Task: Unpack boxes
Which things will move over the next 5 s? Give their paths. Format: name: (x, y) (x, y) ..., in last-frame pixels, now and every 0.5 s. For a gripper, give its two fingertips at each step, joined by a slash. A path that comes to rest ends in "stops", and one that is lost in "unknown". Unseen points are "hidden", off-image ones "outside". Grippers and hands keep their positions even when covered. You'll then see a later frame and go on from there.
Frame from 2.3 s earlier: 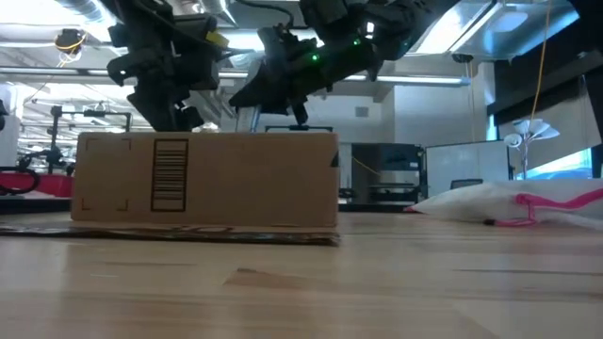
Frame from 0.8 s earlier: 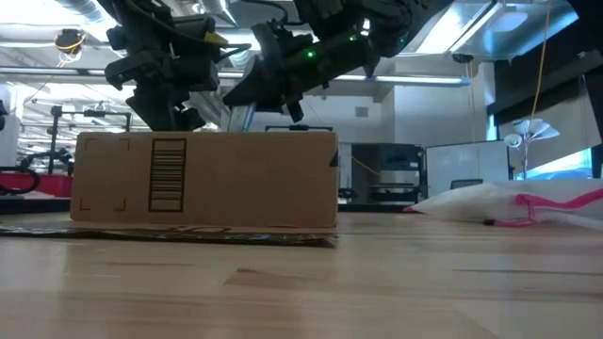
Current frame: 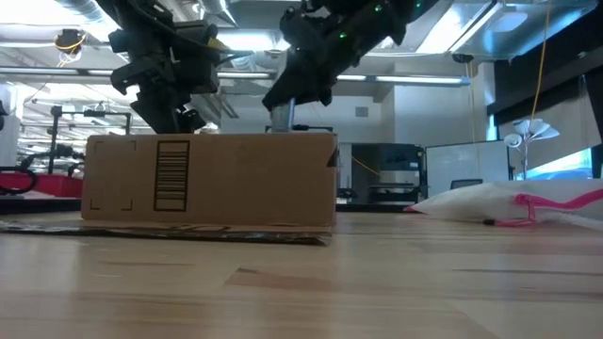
brown cardboard box: (214, 183) (219, 183) (220, 184) (227, 174) (229, 164) (229, 162) (295, 175) (296, 169) (301, 160) stops
silver utility knife: (284, 96) (313, 96) (349, 83) (355, 56) (343, 49) (327, 51) (367, 87) (371, 73) (379, 49) (412, 73) (423, 89)
left gripper: (177, 144)/(183, 143) (179, 145)/(184, 144) (176, 145)/(182, 144) (190, 130)/(196, 128) (172, 105)/(177, 104) (121, 134)/(132, 134) (106, 127)/(123, 127) (220, 122)/(227, 120) (204, 128)/(216, 124) stops
right gripper: (263, 104)/(269, 107) (294, 107)/(301, 110) (331, 94)/(338, 96) (336, 62)/(341, 67) (322, 48)/(326, 57) (305, 37)/(310, 52) (348, 99)/(355, 96) (349, 87)/(357, 85) (355, 59)/(367, 57) (390, 93)/(381, 73) (404, 110)/(388, 82)

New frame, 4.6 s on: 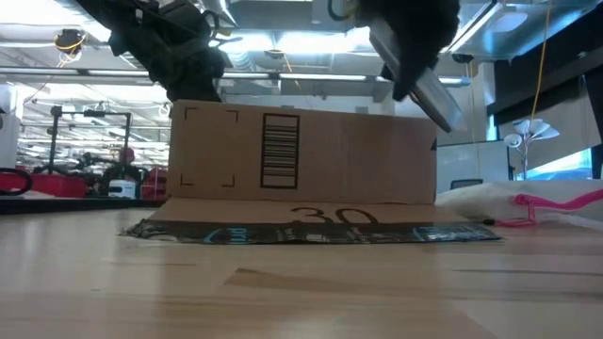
brown cardboard box: (301, 159) (301, 159) (301, 159) (301, 159) (299, 158) (289, 156) (278, 154) (269, 152) (269, 151) (269, 151) (277, 153)
silver utility knife: (418, 78) (424, 91) (418, 93) (417, 94) (411, 92) (388, 88) (364, 84) (347, 75) (352, 49) (355, 52) (374, 75)
left gripper: (204, 127)/(216, 123) (204, 127)/(216, 123) (204, 127)/(216, 123) (200, 128)/(216, 125) (175, 130)/(205, 129) (169, 127)/(194, 126) (163, 125)/(182, 123) (163, 120)/(178, 118) (187, 105)/(201, 105) (195, 120)/(208, 117) (205, 139)/(216, 135)
right gripper: (397, 100)/(384, 76) (406, 112)/(389, 83) (400, 116)/(386, 85) (399, 116)/(386, 86) (393, 113)/(381, 85) (369, 106)/(364, 88) (344, 98)/(346, 91) (325, 84)/(333, 88) (327, 42)/(333, 59) (328, 44)/(334, 62) (352, 85)/(360, 85)

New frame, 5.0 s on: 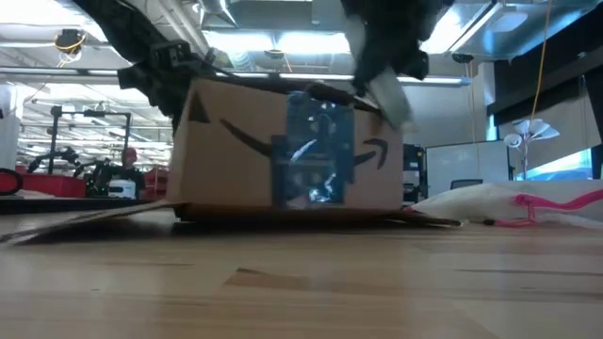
brown cardboard box: (278, 153) (243, 146) (234, 136) (234, 135) (226, 139) (202, 151) (194, 150) (193, 149) (193, 149) (191, 155) (188, 164)
silver utility knife: (377, 78) (372, 100) (339, 99) (360, 50) (403, 50) (362, 105) (350, 109) (345, 80) (323, 28) (295, 34) (263, 67)
left gripper: (205, 141)/(217, 137) (173, 135)/(186, 132) (153, 121)/(168, 119) (140, 93)/(154, 91) (130, 97)/(146, 95) (111, 106)/(131, 105) (135, 95)/(154, 92) (158, 90)/(174, 85) (177, 104)/(187, 100) (177, 115)/(186, 112) (169, 124)/(177, 121)
right gripper: (356, 92)/(364, 89) (351, 109)/(358, 105) (320, 100)/(327, 102) (342, 55)/(350, 57) (379, 64)/(388, 61) (343, 119)/(350, 116) (331, 117)/(338, 118) (327, 84)/(334, 87) (306, 22)/(314, 27) (279, 22)/(286, 27) (247, 53)/(254, 57)

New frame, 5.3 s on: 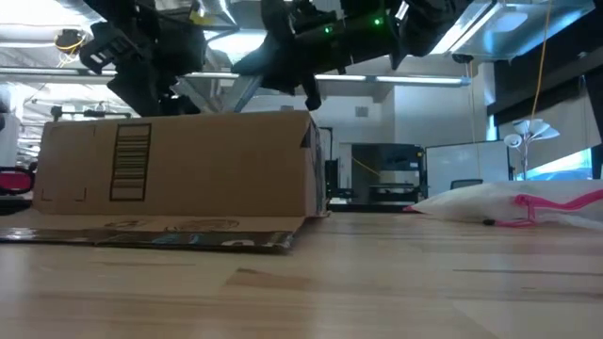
brown cardboard box: (187, 169) (187, 170) (187, 171) (184, 173) (177, 178) (179, 180) (178, 181) (187, 167) (194, 158) stops
silver utility knife: (247, 85) (245, 87) (243, 88) (248, 89) (263, 87) (292, 84) (328, 74) (324, 51) (311, 43) (310, 45) (308, 56)
left gripper: (165, 129)/(172, 126) (167, 130)/(175, 127) (169, 130)/(177, 128) (167, 133)/(175, 130) (157, 137)/(166, 135) (154, 139)/(163, 137) (152, 139)/(160, 137) (170, 117)/(176, 115) (171, 109)/(178, 107) (163, 113)/(170, 112) (172, 102)/(178, 100)
right gripper: (231, 69)/(236, 73) (227, 74)/(233, 79) (224, 80)/(230, 84) (226, 85)/(233, 88) (239, 89)/(246, 92) (269, 89)/(275, 92) (306, 77)/(312, 82) (302, 50)/(309, 54) (291, 40)/(298, 43) (290, 40)/(297, 43) (288, 52)/(295, 55)

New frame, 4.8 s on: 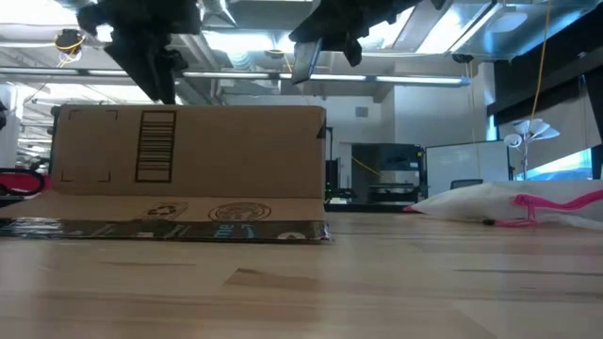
brown cardboard box: (194, 157) (194, 159) (186, 169) (171, 164) (184, 151) (186, 151) (180, 140) (182, 146) (186, 144) (196, 151) (199, 151)
silver utility knife: (309, 43) (307, 75) (301, 90) (297, 82) (301, 88) (297, 77) (290, 43) (297, 57) (231, 38) (234, 28) (234, 46)
left gripper: (168, 110)/(174, 108) (179, 91)/(184, 89) (187, 100)/(194, 98) (188, 121)/(196, 119) (171, 112)/(185, 110) (173, 111)/(186, 109) (171, 102)/(184, 100) (170, 108)/(183, 106) (172, 107)/(186, 105) (175, 116)/(188, 114) (177, 118)/(190, 117)
right gripper: (288, 38)/(295, 40) (288, 73)/(294, 77) (280, 90)/(285, 95) (274, 77)/(281, 86) (280, 86)/(285, 93) (277, 74)/(282, 80) (272, 34)/(279, 38) (279, 50)/(286, 54) (209, 21)/(216, 26) (218, 6)/(224, 11) (217, 26)/(223, 31)

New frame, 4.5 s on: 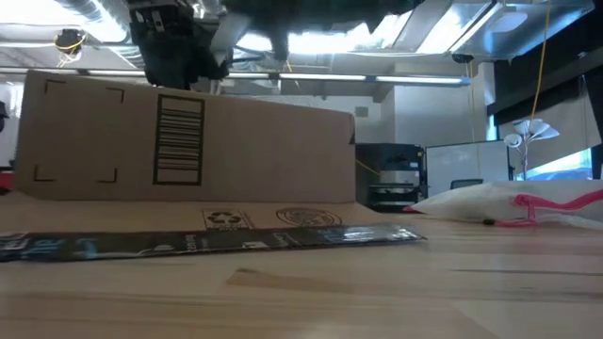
brown cardboard box: (196, 151) (199, 151) (203, 152) (205, 155) (205, 161) (202, 166) (201, 166) (202, 168) (207, 175) (236, 179) (259, 177)
silver utility knife: (234, 28) (234, 46) (234, 64) (233, 76) (233, 80) (244, 89) (242, 88) (242, 87) (245, 95) (266, 97) (297, 77)
left gripper: (175, 116)/(188, 114) (177, 118)/(190, 117) (179, 121)/(191, 120) (179, 124)/(192, 123) (178, 127)/(190, 126) (177, 133)/(189, 132) (177, 132)/(189, 131) (177, 133)/(189, 132) (181, 136)/(191, 135) (187, 141)/(196, 139) (191, 144)/(199, 143)
right gripper: (218, 6)/(224, 11) (217, 26)/(223, 31) (216, 46)/(222, 51) (215, 59)/(221, 64) (214, 62)/(220, 67) (224, 82)/(230, 85) (223, 79)/(229, 83) (222, 78)/(228, 81) (224, 86)/(230, 90) (246, 93)/(251, 99) (278, 73)/(283, 80)

